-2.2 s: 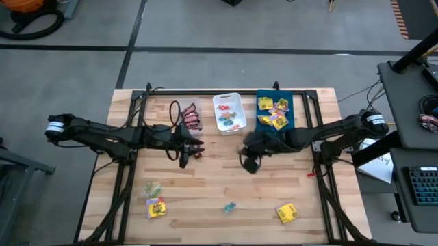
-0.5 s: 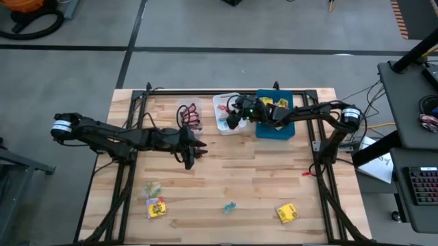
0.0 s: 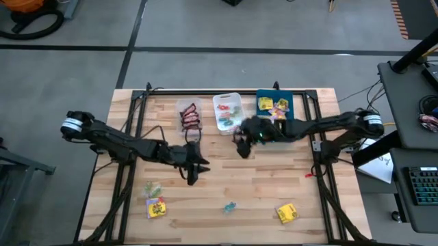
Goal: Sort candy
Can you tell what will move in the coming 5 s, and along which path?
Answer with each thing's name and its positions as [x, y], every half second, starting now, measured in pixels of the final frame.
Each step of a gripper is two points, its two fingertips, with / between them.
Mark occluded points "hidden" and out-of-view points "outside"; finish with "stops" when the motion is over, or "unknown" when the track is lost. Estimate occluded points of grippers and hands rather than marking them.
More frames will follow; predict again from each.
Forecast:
yellow candy packet: [156, 208] [156, 208] hidden hidden hidden [156, 208] [156, 208] hidden hidden hidden [219, 192]
robot's left gripper: [209, 163]/[210, 169] [215, 192]/[215, 197] [209, 208]/[208, 213] [177, 207]/[178, 212] [157, 206]/[158, 215] [156, 204]/[156, 215] [156, 205]/[157, 213] [157, 207]/[157, 208] [190, 206]/[190, 206] [216, 213]/[216, 213] [219, 193]/[219, 193]
robot's right gripper: [232, 139]/[235, 133] [256, 188]/[258, 181] [273, 210]/[276, 204] [276, 213]/[279, 207] [273, 210]/[276, 204] [272, 209]/[274, 203] [272, 209]/[274, 203] [270, 207]/[272, 201] [261, 202]/[263, 195] [252, 201]/[253, 193] [243, 198]/[244, 190]

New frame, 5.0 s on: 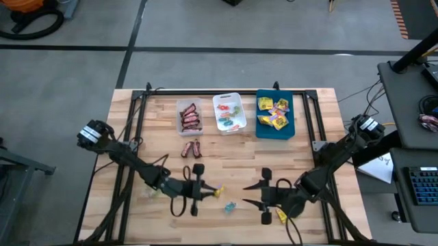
yellow candy packet: [219, 192] [209, 183] [208, 183] [211, 184] [212, 183] [220, 173] [238, 152] [255, 129] hidden hidden [280, 129]
robot's left gripper: [219, 193]/[219, 193] [208, 186]/[208, 186] [210, 187]/[210, 187] [212, 187]/[211, 187] [213, 181]/[212, 182] [212, 172]/[212, 182] [209, 166]/[210, 177] [196, 155]/[199, 164] stops
robot's right gripper: [243, 198]/[244, 190] [231, 195]/[230, 183] [216, 186]/[215, 172] [213, 186]/[211, 176] [212, 182]/[212, 181] [219, 174]/[219, 174] [241, 150]/[241, 150] [257, 129]/[257, 129] [266, 116]/[267, 116] [271, 110]/[271, 109] [271, 111]/[275, 109]

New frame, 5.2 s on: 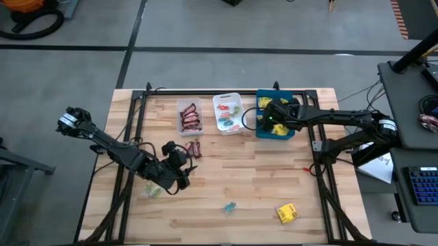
brown candy bar: [186, 149] [186, 149] [186, 149] [186, 149] [186, 149] [186, 149] [186, 149] [186, 149] [188, 150] [188, 145] [188, 132]
robot's left gripper: [193, 156]/[197, 165] [192, 162]/[196, 170] [187, 165]/[191, 173] [179, 164]/[184, 171] [175, 157]/[180, 164] [178, 152]/[182, 159] [182, 148]/[186, 154] [183, 147]/[188, 154] [186, 151]/[189, 154] [189, 152]/[189, 153] [186, 127]/[187, 128]
robot's right gripper: [270, 112]/[275, 109] [263, 113]/[267, 110] [254, 130]/[258, 126] [250, 148]/[253, 143] [250, 164]/[252, 159] stops

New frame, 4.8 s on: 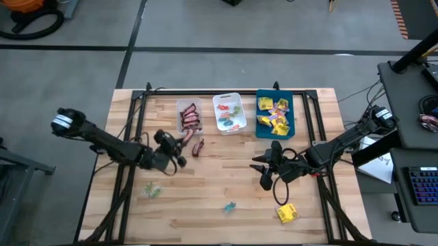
brown candy bar: [188, 137] [188, 125] [189, 114] [190, 113] stops
robot's left gripper: [187, 139]/[188, 141] [187, 118]/[188, 120] [188, 114]/[188, 115] [191, 113]/[191, 115] [188, 111]/[189, 115] [182, 110]/[183, 116] [191, 117]/[193, 122] [197, 135]/[199, 142] [198, 138]/[200, 144] [200, 141]/[202, 148] [203, 144]/[205, 151]
robot's right gripper: [250, 165]/[252, 160] [250, 165]/[252, 160] [250, 165]/[252, 160] [252, 165]/[254, 161] [252, 165]/[254, 161] [251, 173]/[253, 168] [260, 182]/[262, 179] [278, 199]/[281, 196] [283, 218]/[290, 211] [281, 218]/[286, 212] [282, 213]/[282, 213]

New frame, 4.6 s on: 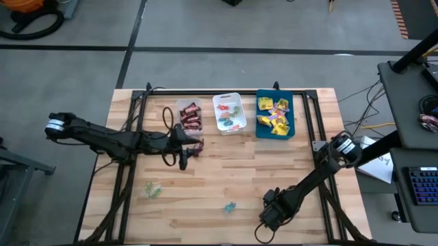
yellow candy packet: hidden hidden [251, 189] [250, 189] [249, 189] [249, 189] [249, 189] [249, 189] [249, 188] [250, 187] [247, 180]
robot's left gripper: [201, 142]/[202, 149] [203, 144]/[205, 151] [205, 151]/[206, 158] [204, 168]/[203, 176] [214, 179]/[214, 186] [227, 184]/[227, 184] [228, 184]/[228, 184] [228, 184]/[228, 184] [228, 184]/[228, 184] [228, 184]/[228, 184] [227, 180]/[227, 180]
robot's right gripper: [281, 217]/[285, 212] [282, 213]/[282, 213] [260, 179]/[260, 179] [256, 163]/[256, 163] [252, 182]/[252, 182] [254, 189]/[254, 189] [252, 193]/[252, 193] [249, 200]/[249, 190] [245, 199]/[246, 190] [247, 193]/[247, 193] [245, 185]/[245, 185]

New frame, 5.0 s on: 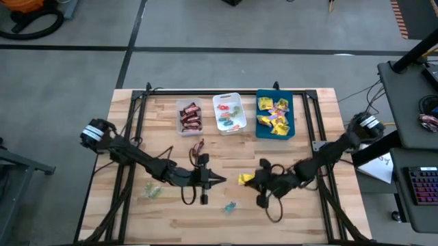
yellow candy packet: [247, 180] [266, 128] hidden hidden hidden hidden hidden hidden hidden [279, 109] [279, 109]
robot's left gripper: [227, 180]/[227, 180] [212, 164]/[212, 164] [210, 162]/[210, 162] [210, 162]/[210, 162] [210, 161]/[210, 161] [209, 159]/[209, 159] [209, 158]/[209, 158] [209, 158]/[209, 158] [208, 163]/[208, 163] [203, 181]/[203, 181] [198, 163]/[199, 164]
robot's right gripper: [245, 185]/[245, 185] [262, 134]/[262, 134] [267, 126]/[267, 126] [262, 117]/[262, 117] [270, 108]/[270, 108] [277, 106]/[279, 104] [276, 113]/[280, 111] [273, 111]/[276, 109] [261, 119]/[264, 116] [258, 169]/[259, 164] [262, 185]/[262, 181]

